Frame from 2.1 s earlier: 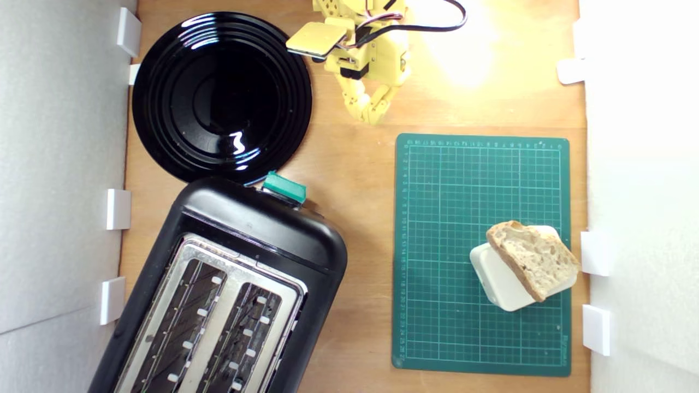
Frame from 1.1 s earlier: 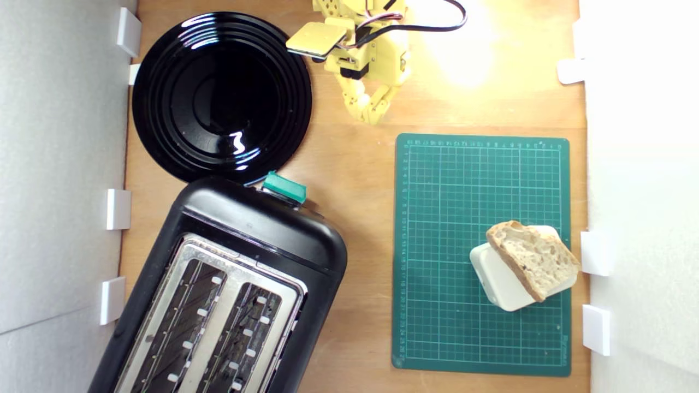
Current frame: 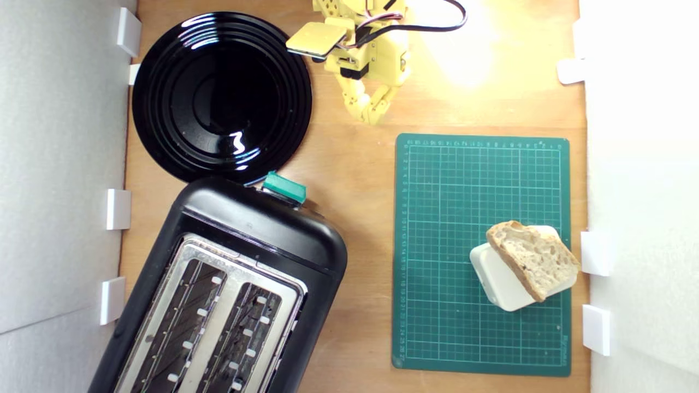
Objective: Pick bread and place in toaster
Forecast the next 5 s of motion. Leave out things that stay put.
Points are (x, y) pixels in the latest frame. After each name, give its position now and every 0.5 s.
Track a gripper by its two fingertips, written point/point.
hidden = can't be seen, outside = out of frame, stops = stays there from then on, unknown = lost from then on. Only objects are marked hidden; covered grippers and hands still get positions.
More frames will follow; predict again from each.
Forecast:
robot's right gripper: (370, 119)/(366, 116) (370, 119)/(366, 116) (370, 119)/(366, 116) (370, 119)/(366, 116) (370, 119)/(366, 116) (370, 118)/(365, 115) (375, 128)/(371, 125) (381, 159)/(377, 157) (385, 177)/(382, 176) (425, 166)/(421, 165) (444, 161)/(441, 162)

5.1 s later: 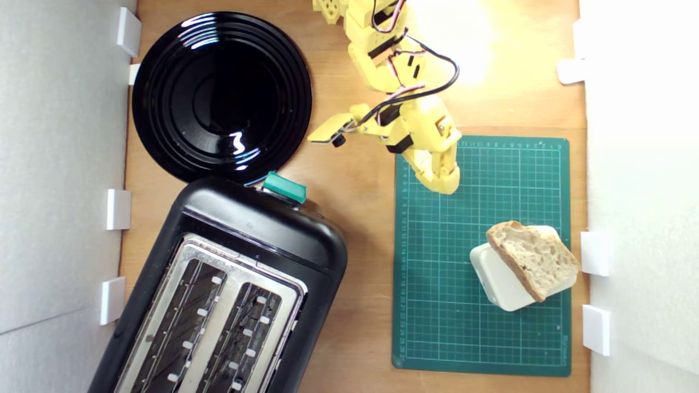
robot's right gripper: (445, 168)/(442, 168) (459, 187)/(454, 187) (483, 194)/(466, 194) (495, 203)/(466, 203) (506, 207)/(478, 206) (513, 219)/(487, 219) (517, 228)/(491, 227) (523, 227)/(496, 228) (520, 237)/(492, 235) (521, 237)/(493, 236) (511, 231)/(495, 231)

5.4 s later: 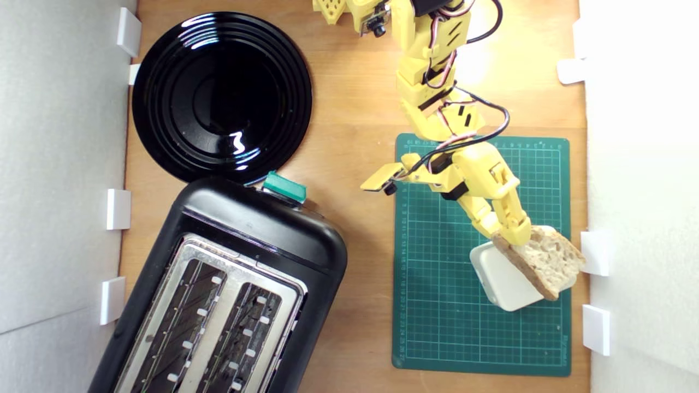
slice of bread: (540, 259) (558, 266) (576, 273) (610, 291) (580, 300) (444, 293) (318, 283) (232, 271) (173, 265) (166, 271) (176, 279)
robot's right gripper: (507, 229)/(495, 229) (515, 249)/(500, 245) (546, 260)/(524, 258) (578, 285)/(542, 281) (555, 241)/(506, 235) (424, 246)/(374, 236) (323, 230)/(280, 211) (239, 226)/(198, 198) (197, 227)/(162, 198) (179, 248)/(150, 221) (189, 258)/(161, 234)

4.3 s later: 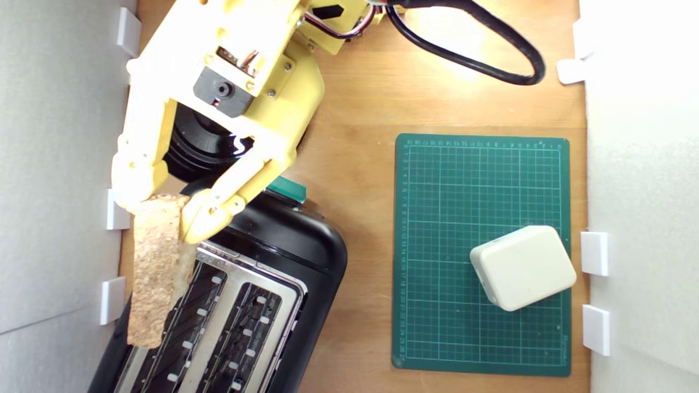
slice of bread: (159, 267) (176, 277) (177, 281) (180, 290) (183, 304) (184, 314) (185, 320) (189, 313) stops
robot's right gripper: (179, 241)/(148, 214) (185, 257)/(157, 232) (187, 263)/(160, 240) (187, 271)/(162, 248) (197, 284)/(174, 263) (203, 298)/(183, 278) (206, 307)/(175, 276) (228, 321)/(182, 278) (230, 312)/(168, 262) (389, 194)/(313, 179) (407, 188)/(390, 179)

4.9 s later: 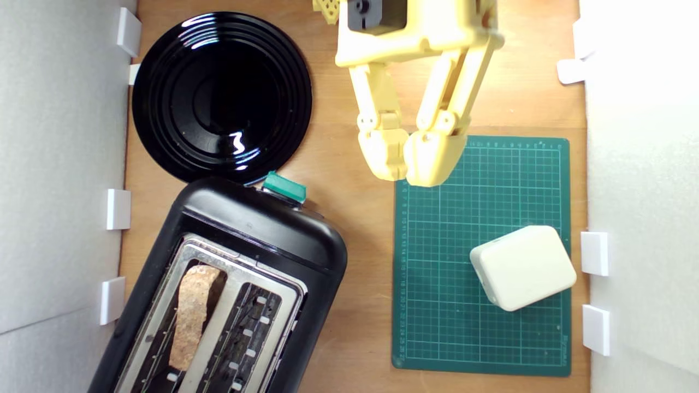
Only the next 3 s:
robot's right gripper: (412, 195)/(388, 184) (385, 150)/(379, 146) (371, 132)/(369, 131) (354, 129)/(353, 128) (356, 124)/(355, 123) stops

